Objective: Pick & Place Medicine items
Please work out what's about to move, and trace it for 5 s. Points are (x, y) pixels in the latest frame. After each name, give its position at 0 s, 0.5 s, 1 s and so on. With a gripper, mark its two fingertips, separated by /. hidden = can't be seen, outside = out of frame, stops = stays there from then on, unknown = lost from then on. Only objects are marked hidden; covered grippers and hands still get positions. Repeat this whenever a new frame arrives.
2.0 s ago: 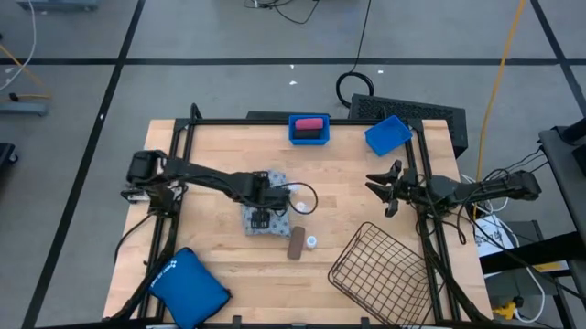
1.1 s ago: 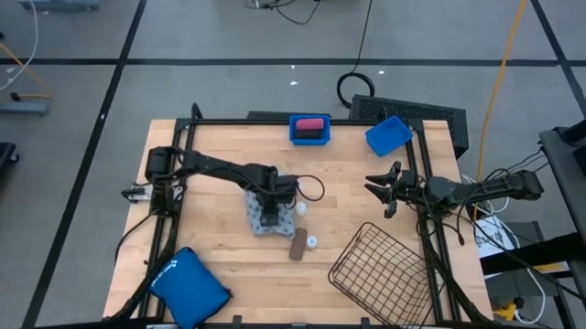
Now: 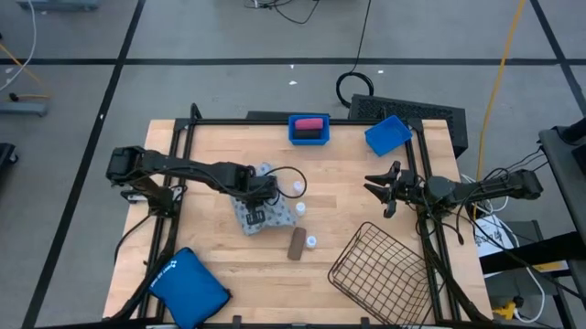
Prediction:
small white medicine bottle: (299, 187) (299, 187) (299, 187) (299, 187) (299, 187) (299, 187) (299, 187) (299, 187) (299, 187) (300, 187) (326, 165)
robot's left gripper: (259, 199)/(259, 199) (256, 200)/(257, 204) (258, 187)/(260, 193) (247, 194)/(250, 199) (239, 203)/(242, 206) (239, 197)/(243, 200) (240, 192)/(244, 195) (243, 192)/(246, 195) stops
robot's right gripper: (364, 184)/(365, 178) (364, 184)/(365, 178) (364, 184)/(365, 178) (364, 184)/(365, 178) (363, 184)/(364, 178) (356, 184)/(358, 176) (321, 183)/(325, 171) (297, 190)/(299, 178) (296, 190)/(298, 180) (297, 187)/(299, 180) (311, 168)/(313, 161)

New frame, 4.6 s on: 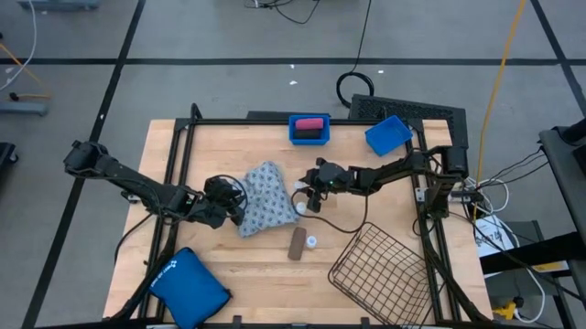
small white medicine bottle: (300, 186) (332, 159) (364, 132) (385, 121) (388, 132) (385, 143) (385, 144) hidden hidden (385, 146) (385, 146)
robot's right gripper: (297, 186)/(299, 180) (320, 161)/(323, 154) (364, 129)/(370, 125) (388, 117)/(395, 115) (383, 134)/(389, 131) (381, 141)/(387, 139) (379, 141)/(388, 138) (379, 132)/(388, 126) (349, 155)/(354, 145) (312, 198)/(314, 181) (303, 212)/(304, 195)

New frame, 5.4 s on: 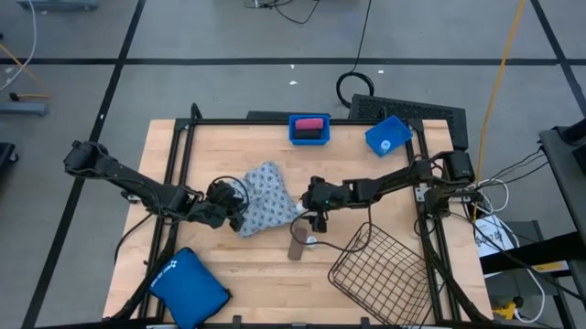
small white medicine bottle: (300, 208) (300, 208) (301, 207) (327, 166) (352, 124) hidden hidden hidden hidden hidden (389, 138)
robot's right gripper: (299, 215)/(300, 199) (298, 210)/(299, 197) (299, 208)/(299, 198) (305, 193)/(306, 185) (337, 132)/(341, 126) (382, 98)/(389, 96) (388, 116)/(395, 114) (382, 128)/(388, 126) stops

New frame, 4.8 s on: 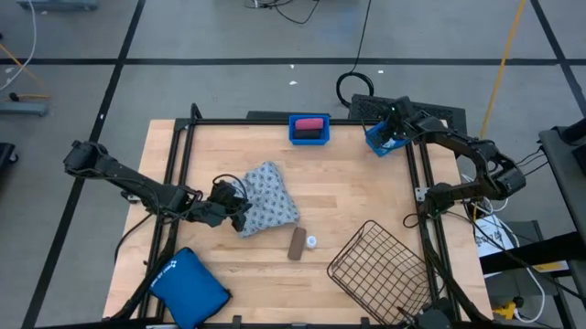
small white medicine bottle: (311, 242) (311, 242) (311, 242) (311, 242) (311, 242) (311, 242) (311, 242) (312, 246) (315, 254) (318, 260) (318, 260)
robot's right gripper: (378, 132)/(388, 127) (381, 123)/(391, 118) (352, 146)/(357, 138) (321, 205)/(318, 187) (308, 238)/(303, 220) (309, 249)/(304, 231) (307, 235)/(303, 216) (311, 239)/(306, 222) (314, 247)/(307, 230) (320, 259)/(311, 243) (320, 261)/(311, 245)

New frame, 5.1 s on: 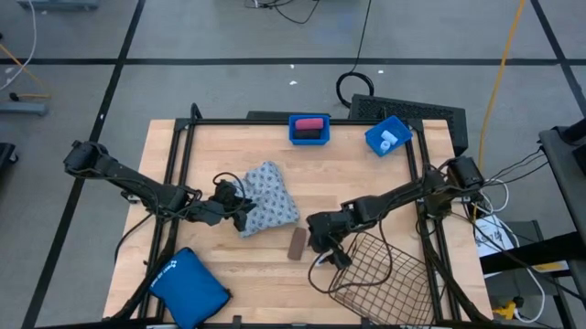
small white medicine bottle: (318, 260) (318, 260) (318, 260) (318, 260) (318, 260) (318, 260) (318, 260) (318, 260) (319, 257) (321, 251) (324, 230)
robot's left gripper: (254, 201)/(257, 204) (254, 201)/(257, 204) (256, 196)/(259, 200) (261, 198)/(263, 201) (293, 230)/(293, 246) (319, 259)/(314, 279) (319, 251)/(316, 268) (319, 251)/(317, 267) (321, 247)/(319, 263) (322, 249)/(321, 257) (324, 229)/(325, 235)
robot's right gripper: (319, 261)/(309, 245) (323, 242)/(317, 222) (353, 203)/(355, 183) stops

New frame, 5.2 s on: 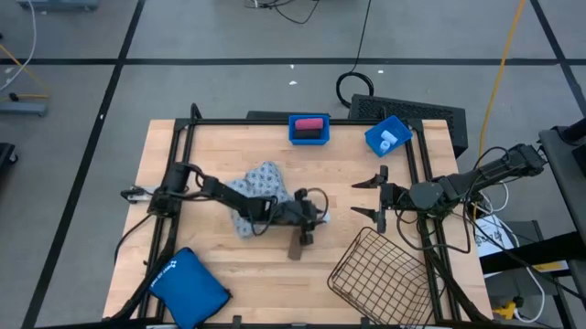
small white medicine bottle: (325, 218) (324, 202) (325, 199) (325, 200) (326, 200) (326, 201) (330, 192) (353, 159) (370, 135) hidden hidden
robot's left gripper: (325, 214)/(326, 221) (324, 197)/(326, 204) (324, 194)/(327, 203) (322, 184)/(327, 201) (308, 174)/(311, 194) (299, 177)/(302, 196) stops
robot's right gripper: (351, 206)/(353, 186) (341, 204)/(346, 185) (339, 205)/(343, 187) (335, 199)/(339, 181) (326, 204)/(330, 188) (322, 204)/(325, 189) (323, 196)/(325, 190) (358, 141)/(362, 136) (376, 126)/(382, 123) (372, 131)/(377, 128) (370, 131)/(377, 127)

